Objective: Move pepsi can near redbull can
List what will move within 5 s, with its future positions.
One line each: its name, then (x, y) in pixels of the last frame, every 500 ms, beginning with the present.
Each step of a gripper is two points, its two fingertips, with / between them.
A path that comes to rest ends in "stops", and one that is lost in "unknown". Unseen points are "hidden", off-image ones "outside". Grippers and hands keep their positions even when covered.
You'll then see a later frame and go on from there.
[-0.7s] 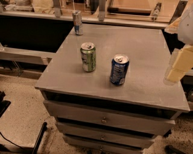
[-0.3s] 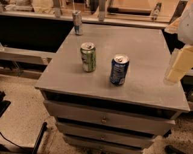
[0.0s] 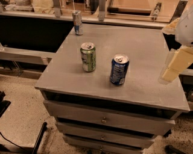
blue Pepsi can: (119, 70) (119, 70) (119, 70) (119, 70) (118, 72) (117, 73) (119, 67) (123, 58) (125, 55) (125, 58) (125, 59)
robot gripper with yellow fingers: (162, 82)/(163, 30) (139, 82)/(143, 38) (124, 80)/(130, 43) (116, 75)/(122, 49) (115, 69)/(117, 54) (115, 70)/(116, 54) (117, 64)/(119, 49) (122, 54)/(124, 38) (124, 50)/(126, 37) (123, 52)/(125, 42) (124, 54)/(125, 43)

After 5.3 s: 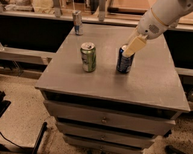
blue Pepsi can: (125, 59) (125, 59) (125, 59) (124, 58) (122, 55) (116, 41) (108, 32) (99, 28) (93, 29) (90, 29) (87, 28)
robot gripper with yellow fingers: (125, 55)/(126, 42) (125, 61)/(130, 35) (124, 63)/(129, 38) (122, 60)/(125, 43) (119, 56)/(122, 40) (113, 41)/(117, 25) (103, 32)/(108, 18) (94, 29)/(99, 16) (87, 29)/(93, 17) (84, 28)/(90, 17) (80, 27)/(87, 16)

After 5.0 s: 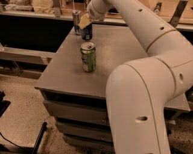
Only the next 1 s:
robot gripper with yellow fingers: (80, 27)/(87, 16) (80, 28)/(88, 16) (77, 30)/(90, 16)

